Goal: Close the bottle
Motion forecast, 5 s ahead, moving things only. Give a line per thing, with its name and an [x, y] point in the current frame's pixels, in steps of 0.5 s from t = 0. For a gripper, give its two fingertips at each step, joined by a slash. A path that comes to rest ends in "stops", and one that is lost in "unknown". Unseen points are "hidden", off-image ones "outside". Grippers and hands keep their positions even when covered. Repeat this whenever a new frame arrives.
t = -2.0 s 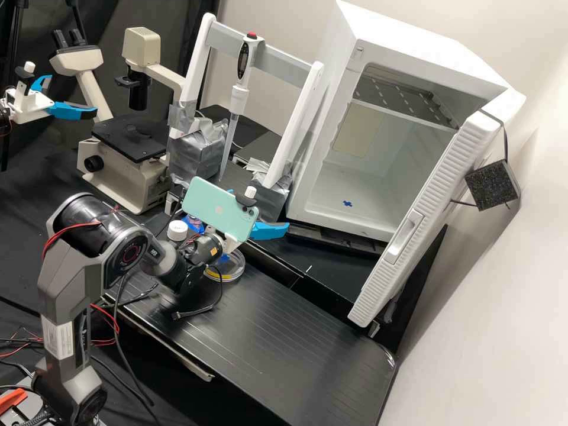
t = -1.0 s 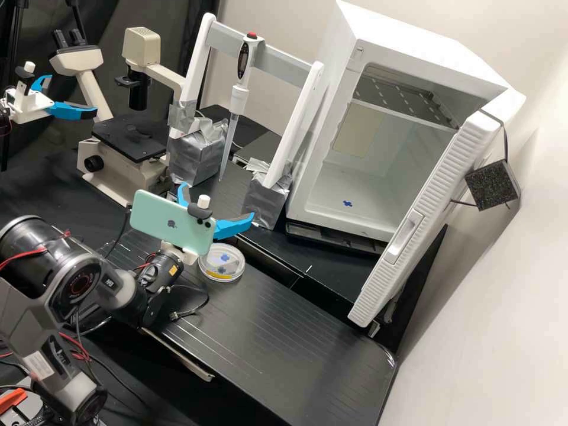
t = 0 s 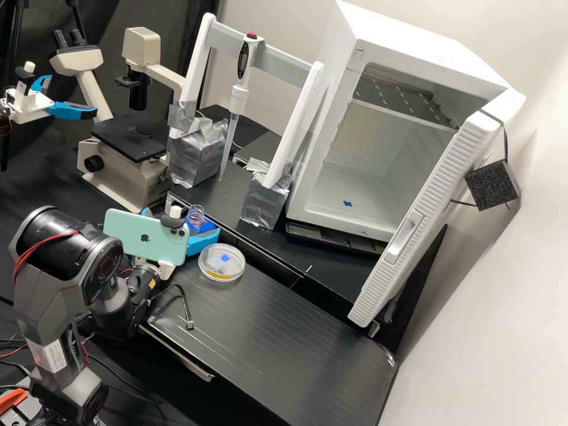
white bottle cap: hidden hidden hidden hidden hidden hidden [188, 212] [183, 191] [193, 196] [197, 202] [196, 204]
robot's right gripper: [195, 222]/[185, 219] [199, 218]/[189, 215] [197, 218]/[188, 214] [197, 219]/[187, 215] [196, 219]/[186, 215] [200, 219]/[190, 216] [205, 207]/[195, 203] [194, 177]/[184, 174] [209, 187]/[200, 184] [212, 193]/[202, 190] [208, 199]/[198, 196]

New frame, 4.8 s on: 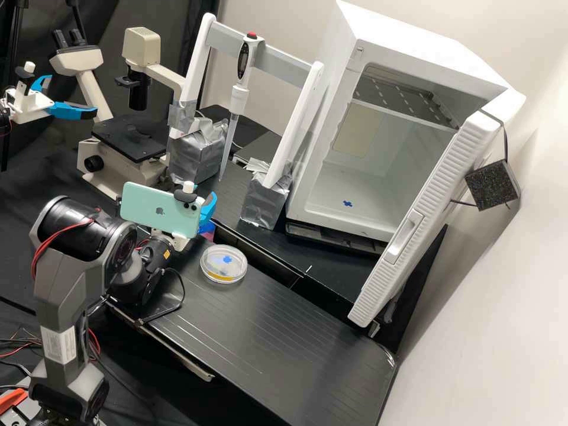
robot's right gripper: [209, 196]/[200, 193] [207, 201]/[198, 198] [198, 197]/[189, 194] [212, 200]/[202, 196] [207, 202]/[197, 199] [205, 206]/[196, 202] [204, 201]/[194, 198] [210, 195]/[200, 192] [207, 197]/[198, 194] [235, 210]/[170, 188] [234, 214]/[168, 190]

